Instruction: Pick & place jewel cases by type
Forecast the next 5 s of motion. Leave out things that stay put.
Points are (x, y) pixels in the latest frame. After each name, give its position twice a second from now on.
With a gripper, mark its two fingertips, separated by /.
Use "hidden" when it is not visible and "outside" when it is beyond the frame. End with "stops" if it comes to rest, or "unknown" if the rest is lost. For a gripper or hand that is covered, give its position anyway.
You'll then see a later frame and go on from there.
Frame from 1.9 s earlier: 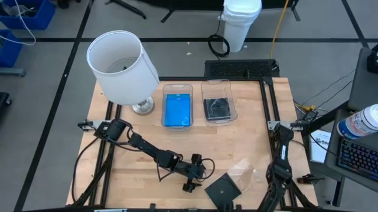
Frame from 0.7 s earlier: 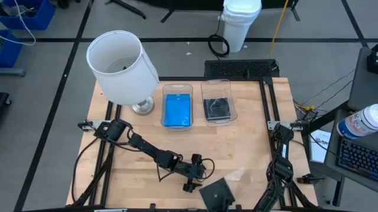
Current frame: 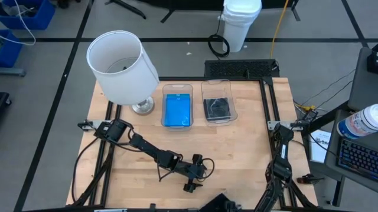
black jewel case with clear lid: (227, 198) (228, 197) (229, 197) (228, 197) (228, 197) (229, 197) (228, 198) (228, 198) (228, 197) (231, 193) (230, 182)
robot's left gripper: (204, 171)/(199, 186) (203, 176)/(196, 191) (211, 179)/(200, 193) (218, 175)/(211, 188) (227, 179)/(221, 192) (230, 175)/(225, 189) (229, 181)/(224, 196) (233, 184)/(228, 200) (229, 192)/(227, 196) (230, 188)/(230, 190) (231, 174)/(231, 176)
robot's right gripper: (221, 206)/(221, 206) (219, 202)/(219, 202) (219, 202)/(219, 202) (219, 201)/(219, 201) (218, 201)/(218, 201) (217, 201)/(217, 201) (215, 201)/(215, 201) (211, 201)/(211, 201) (211, 202)/(211, 202) (213, 206)/(213, 205) outside

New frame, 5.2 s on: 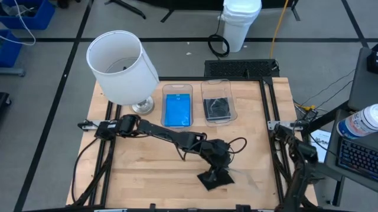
black jewel case with clear lid: (229, 177) (227, 166) (225, 174) (222, 183) (220, 190) (220, 190) (218, 188) (217, 185) (216, 181) (217, 173) (216, 176)
robot's left gripper: (230, 171)/(230, 173) (228, 162)/(227, 163) (215, 175)/(213, 176) (214, 184)/(213, 185) (215, 180)/(214, 182) (216, 177)/(216, 179) (214, 179)/(213, 181) (213, 179)/(212, 183) (208, 173)/(203, 182) (194, 170)/(180, 193) (199, 170)/(188, 193)
robot's right gripper: outside outside outside (219, 186)/(221, 183) (217, 174)/(225, 162) (210, 181)/(215, 168) (209, 175)/(210, 172) (213, 165)/(213, 165) (219, 164)/(219, 164) (223, 163)/(223, 163) (221, 176)/(221, 176)

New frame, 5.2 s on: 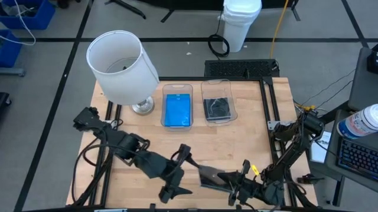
black jewel case with clear lid: (215, 178) (211, 179) (211, 181) (210, 179) (211, 178) (212, 178) (213, 174) (214, 170) stops
robot's left gripper: (203, 169)/(193, 192) (211, 169)/(202, 190) (211, 170)/(200, 189) (207, 177)/(204, 183) (207, 177)/(205, 180) (207, 176)/(206, 177) (207, 174)/(207, 175) (209, 170)/(209, 171) stops
robot's right gripper: (219, 174)/(219, 174) (215, 173)/(215, 173) (214, 175)/(214, 175) (213, 173)/(213, 173) (217, 176)/(218, 174) (223, 176)/(226, 170) (226, 184)/(229, 176) (217, 182)/(220, 173) (229, 181)/(233, 173) (219, 171)/(224, 161) (220, 165)/(221, 165)

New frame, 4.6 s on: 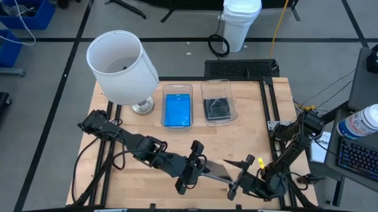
black jewel case with clear lid: (216, 172) (216, 171) (218, 168) (221, 159) (220, 140) (219, 117) (218, 95) (217, 86) (215, 95) (216, 99) (217, 98)
robot's left gripper: (211, 171)/(210, 173) (210, 171)/(209, 173) (204, 168)/(200, 176) (163, 184)/(163, 184) (145, 161)/(145, 161) (146, 155)/(146, 156) (148, 152)/(148, 154) (150, 149)/(149, 150) stops
robot's right gripper: (218, 169)/(224, 159) (221, 167)/(221, 167) (223, 166)/(223, 166) (226, 160)/(226, 159) (220, 136)/(220, 135) (215, 87)/(216, 87) (216, 66)/(216, 65) (225, 81)/(225, 80) (223, 93)/(223, 93) (225, 98)/(225, 97) (228, 93)/(228, 93)

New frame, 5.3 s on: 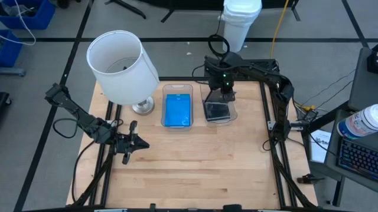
black jewel case with clear lid: (218, 97) (217, 107) (229, 112) (226, 112) stops
clear plastic container: (219, 102) (217, 104) (228, 108) stops
stack of black jewel cases: (217, 109) (215, 111) (226, 115) stops
robot's left gripper: (151, 146)/(150, 147) (151, 146)/(150, 147) (151, 146)/(150, 147) (151, 146)/(150, 147) (151, 146)/(150, 147) (147, 138)/(147, 139) (132, 122)/(132, 123) (147, 132)/(147, 132) (142, 129)/(142, 129) (146, 127)/(146, 127) (146, 129)/(146, 129)
robot's right gripper: (227, 93)/(227, 93) (227, 103)/(226, 103) (232, 106)/(232, 105) (231, 102)/(229, 98) (230, 100)/(228, 94) (209, 106)/(208, 102) (221, 119)/(221, 119) (213, 131)/(213, 131) (232, 126)/(232, 126) (234, 116)/(234, 116) (236, 123)/(236, 123)

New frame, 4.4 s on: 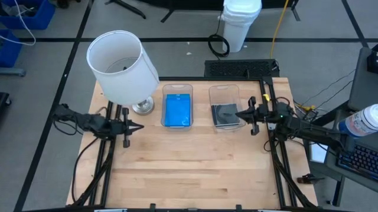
robot's left gripper: (144, 127)/(144, 127) (146, 127)/(146, 127) (143, 134)/(143, 134) stops
robot's right gripper: (235, 116)/(235, 116) (235, 121)/(235, 121) (244, 127)/(244, 127) (239, 127)/(239, 127) stops

